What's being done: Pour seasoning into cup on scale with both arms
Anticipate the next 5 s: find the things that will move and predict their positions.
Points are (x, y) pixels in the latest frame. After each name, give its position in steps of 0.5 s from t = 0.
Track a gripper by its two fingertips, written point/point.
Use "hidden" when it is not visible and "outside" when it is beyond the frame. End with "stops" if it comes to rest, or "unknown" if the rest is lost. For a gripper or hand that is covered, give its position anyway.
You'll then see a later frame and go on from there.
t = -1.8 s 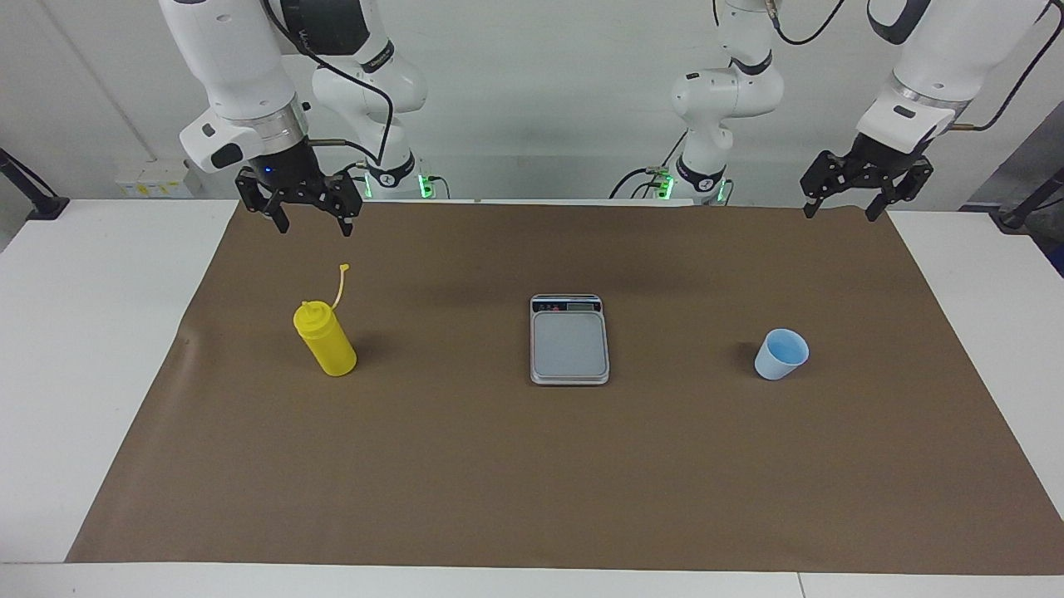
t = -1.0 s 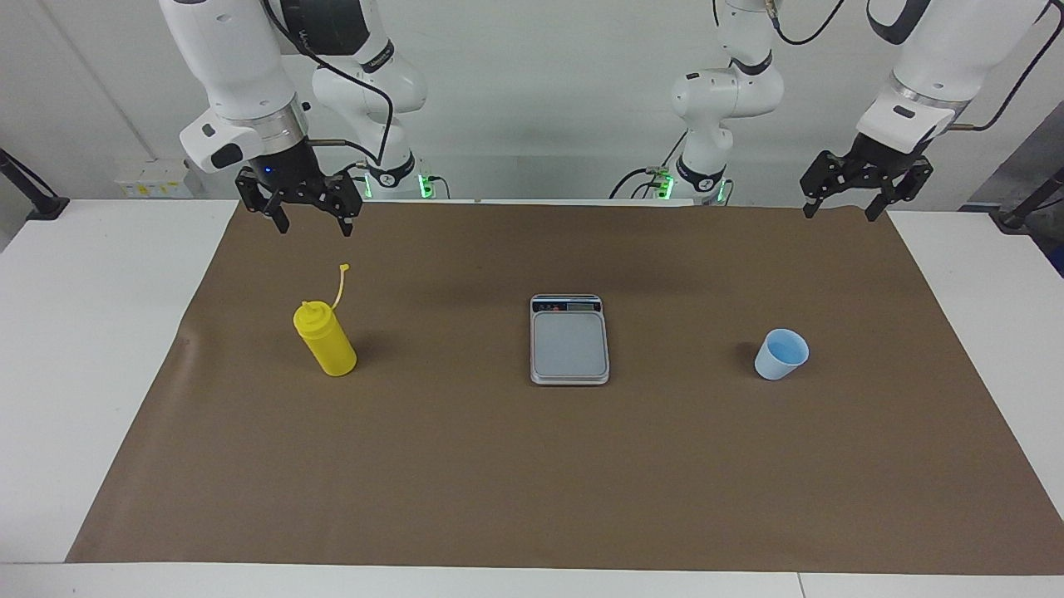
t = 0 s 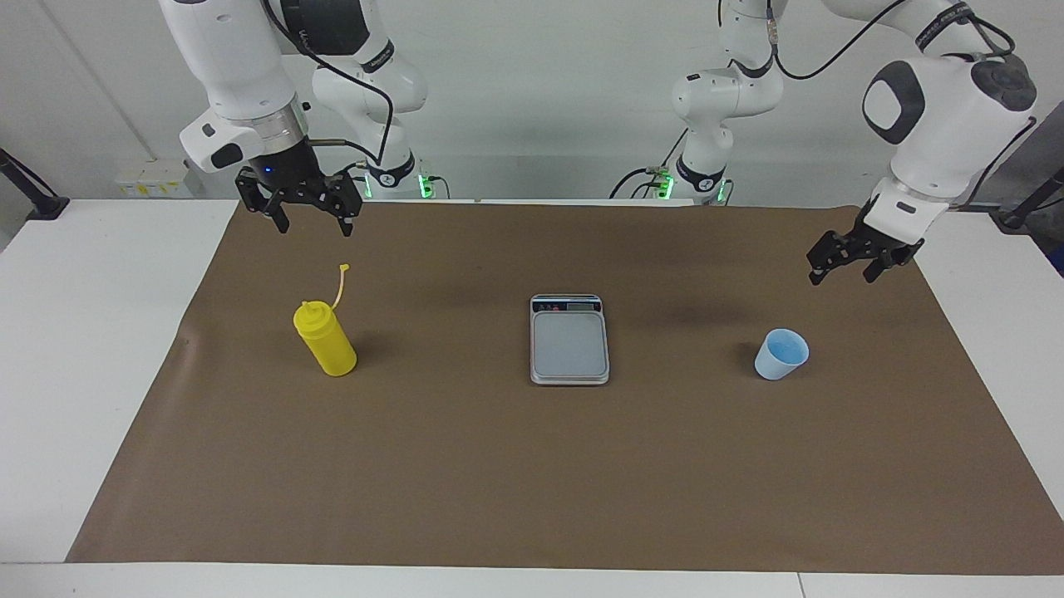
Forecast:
light blue cup: (781, 354) (781, 354) (781, 354) (781, 354) (782, 352) (783, 342) (756, 314) (701, 296) (624, 300) (580, 309) (571, 329)
robot's left gripper: (814, 290)/(864, 287) (796, 328)/(840, 322) (783, 349)/(824, 341) (775, 354)/(815, 345) (785, 354)/(794, 352) (803, 342)/(805, 341) (771, 306)/(773, 306) (682, 297)/(684, 297) (616, 305)/(619, 305) (584, 320)/(586, 320) (583, 332)/(586, 332)

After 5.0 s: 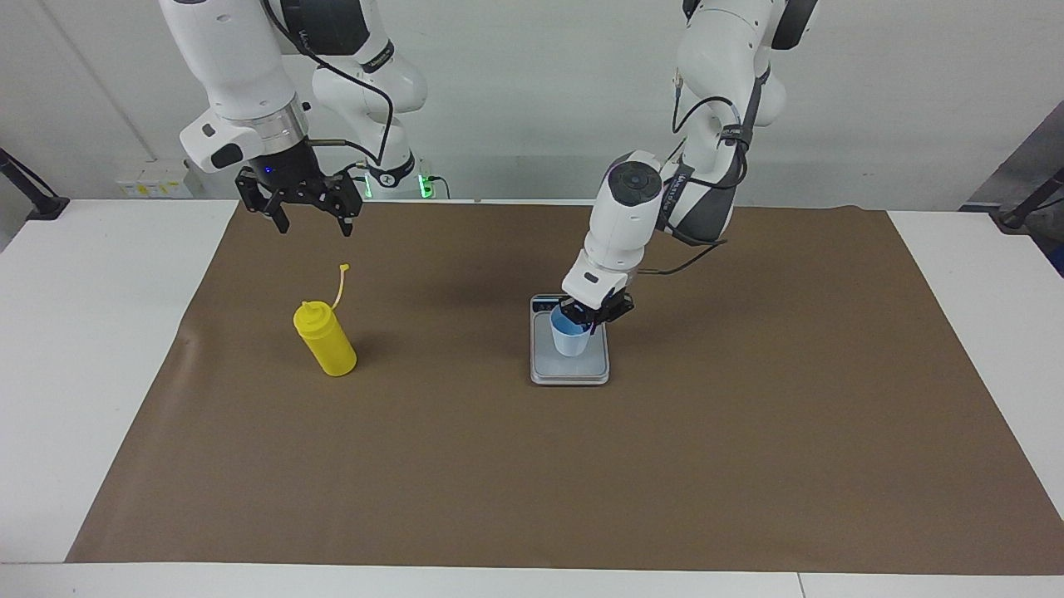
robot's left gripper: (584, 332)/(586, 332) (587, 336)/(589, 336) (588, 338)/(590, 338) (578, 342)/(606, 340) (654, 323)/(705, 319) (741, 306)/(796, 306) (782, 292)/(838, 296) (792, 244)/(850, 248) (802, 234)/(860, 238) (804, 228)/(862, 231) (806, 218)/(865, 221)
robot's right gripper: (287, 228)/(346, 232) (287, 228)/(346, 232) (287, 228)/(346, 232) (287, 229)/(346, 232) (265, 253)/(322, 244) (249, 279)/(301, 257) (251, 313)/(292, 281) (277, 333)/(313, 300) (292, 347)/(327, 314) (317, 360)/(349, 325) (331, 363)/(360, 331)

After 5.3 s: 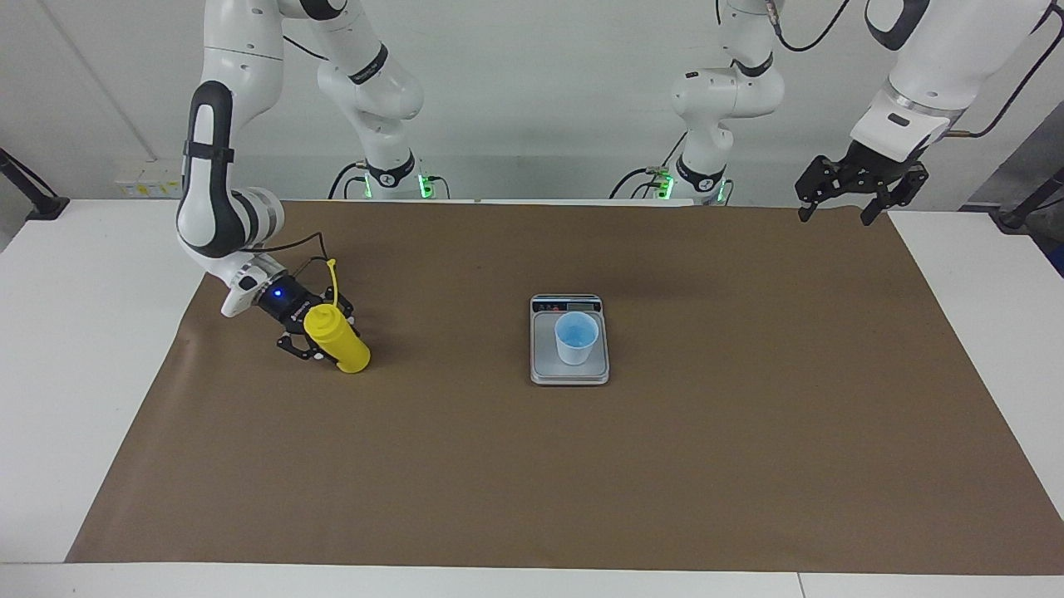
yellow squeeze bottle: (336, 336) (338, 338) (347, 338) (384, 334) (431, 334) (468, 334) (480, 339) (491, 348) (504, 357) stops
robot's right gripper: (338, 362)/(360, 337) (342, 368)/(363, 343) (349, 366)/(370, 339) (378, 360)/(400, 333) (416, 364)/(438, 339) (447, 359)/(460, 338) (475, 373)/(478, 352) (500, 373)/(492, 355) (503, 377)/(488, 360) (509, 370)/(491, 354) (512, 370)/(492, 354)

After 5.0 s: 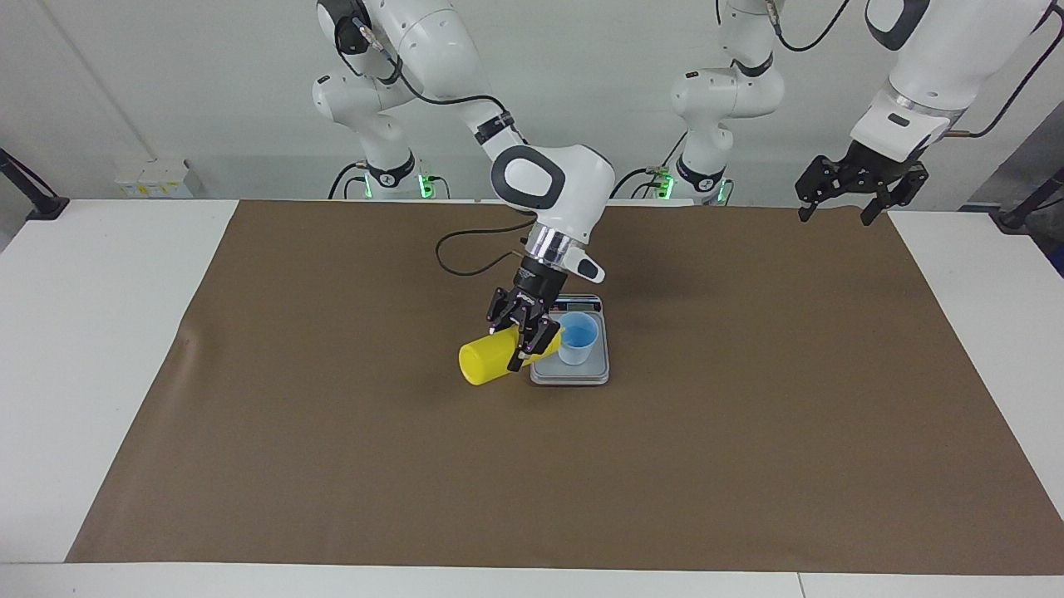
yellow squeeze bottle: (509, 352) (510, 352) (509, 352) (510, 345) (490, 327) (472, 313) (406, 304) (376, 308) (339, 324) (334, 334) (332, 341)
robot's right gripper: (511, 370)/(492, 354) (513, 370)/(494, 354) (512, 370)/(494, 355) (506, 366)/(495, 350) (481, 350)/(480, 333) (456, 337)/(468, 316) (389, 336)/(408, 310) (354, 342)/(376, 316) (340, 351)/(364, 327) (332, 359)/(355, 337) (329, 369)/(353, 343)

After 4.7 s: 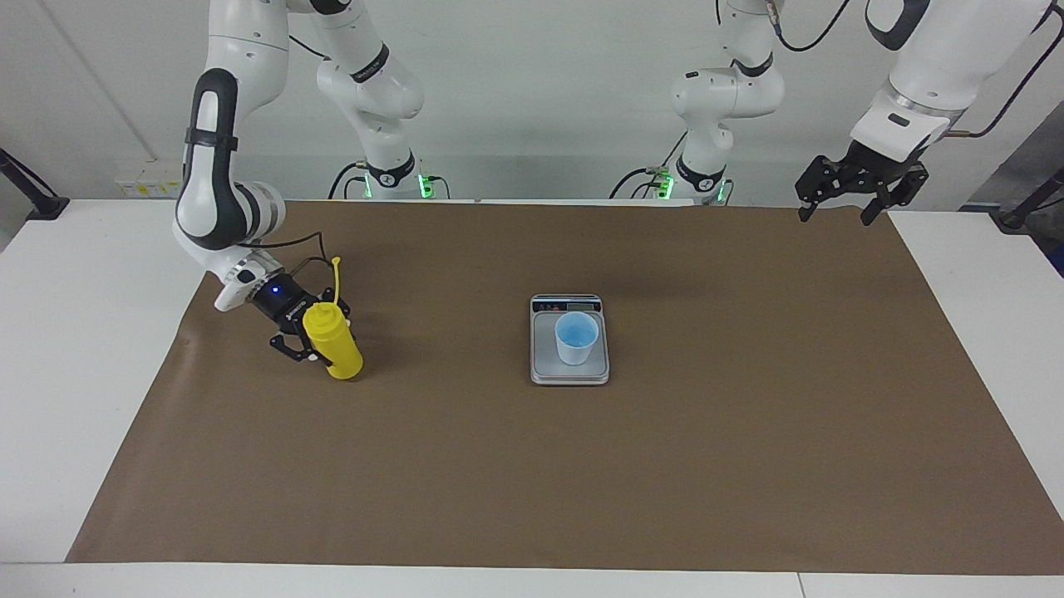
robot's right gripper: (333, 366)/(355, 343) (322, 371)/(355, 336) (307, 366)/(341, 332) (257, 343)/(294, 308) (227, 310)/(272, 276) (255, 289)/(304, 258) (284, 273)/(338, 256) (306, 253)/(365, 242) (288, 243)/(351, 236) (262, 220)/(327, 216) (265, 223)/(326, 225)

